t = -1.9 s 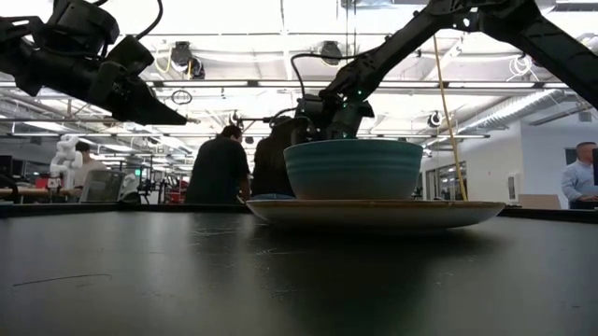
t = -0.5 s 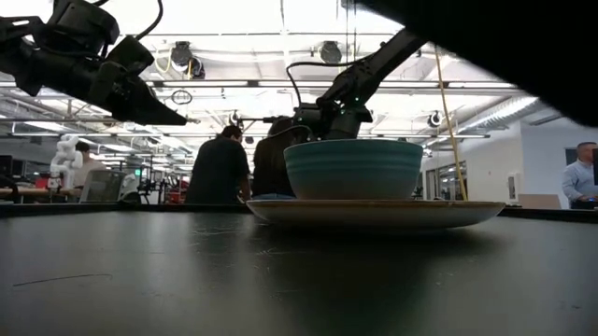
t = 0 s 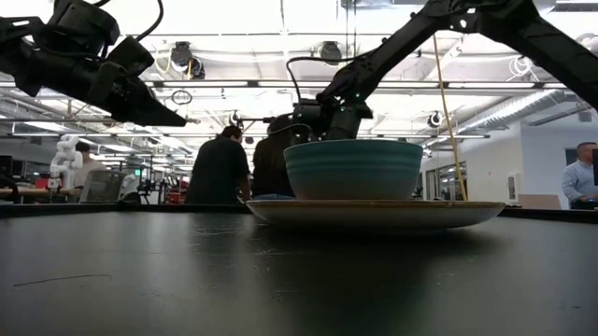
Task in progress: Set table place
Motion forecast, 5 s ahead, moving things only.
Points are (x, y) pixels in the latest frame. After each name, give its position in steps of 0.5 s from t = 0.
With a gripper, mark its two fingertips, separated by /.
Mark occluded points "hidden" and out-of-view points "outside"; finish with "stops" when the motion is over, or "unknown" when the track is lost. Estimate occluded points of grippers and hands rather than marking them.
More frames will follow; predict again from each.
spoon with teal handle: hidden hidden hidden hidden (333, 134) (335, 133) (340, 130) (345, 131) (352, 129) (354, 120) (346, 107)
right gripper: (321, 203)/(325, 203) (325, 194)/(329, 195) (327, 171)/(331, 171) (327, 162)/(331, 163) (325, 148)/(328, 149) (324, 135)/(328, 136) (327, 132)/(330, 133) (335, 134)/(340, 135) (344, 135)/(350, 136) (346, 128)/(353, 128) (341, 114)/(349, 115)

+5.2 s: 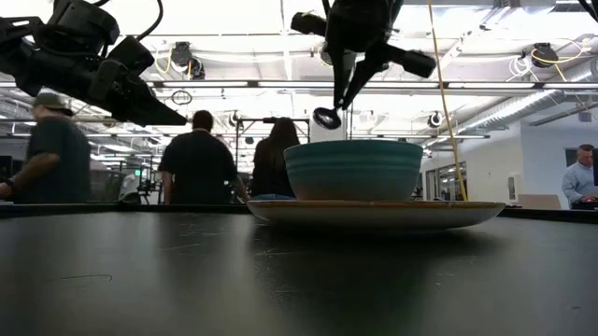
spoon with teal handle: (340, 101) (343, 122) (347, 123) hidden hidden hidden (349, 146) (347, 149) (347, 150) (346, 151) (341, 155)
right gripper: (336, 107)/(344, 108) (337, 126)/(344, 128) (340, 127)/(348, 130) (344, 147)/(352, 150) (330, 147)/(337, 149) (333, 150)/(340, 153) (337, 153)/(346, 156) (339, 157)/(349, 160) (339, 157)/(350, 160) (338, 157)/(351, 160) (332, 154)/(345, 158)

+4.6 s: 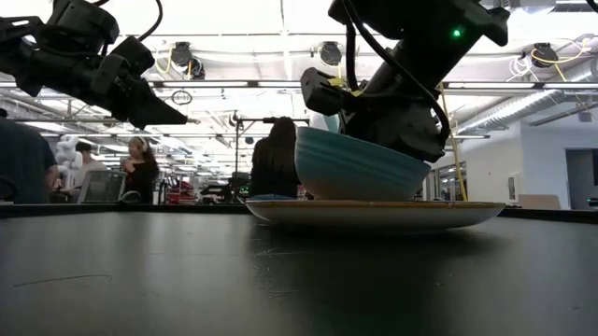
spoon with teal handle: (346, 151) (340, 156) (334, 161) (329, 164) stops
teal ribbed bowl: (360, 169) (356, 170) (352, 172) stops
right gripper: (338, 157)/(351, 161) (331, 153)/(343, 157) (324, 149)/(335, 154) (319, 135)/(329, 140) (324, 79)/(332, 83) (329, 22)/(335, 27) outside outside outside (425, 4)/(428, 7) (428, 5)/(431, 9)

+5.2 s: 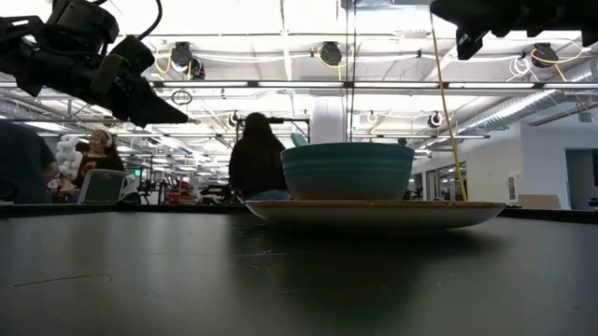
left gripper: (188, 118)/(186, 120) (188, 92)/(186, 95) (188, 66)/(186, 69) (179, 38)/(176, 42) (153, 37)/(151, 41) (159, 70)/(156, 74) (159, 80)/(156, 83) (154, 90)/(151, 94) (152, 97)/(149, 101) stops
right gripper: (430, 7)/(433, 10) (443, 10)/(446, 14) (456, 13)/(459, 17) (470, 17)/(473, 21) (489, 13)/(492, 17) (493, 11)/(497, 15) (478, 31)/(481, 35) (473, 47)/(476, 50) (469, 60)/(472, 64) (467, 68)/(470, 72) (466, 64)/(469, 68)

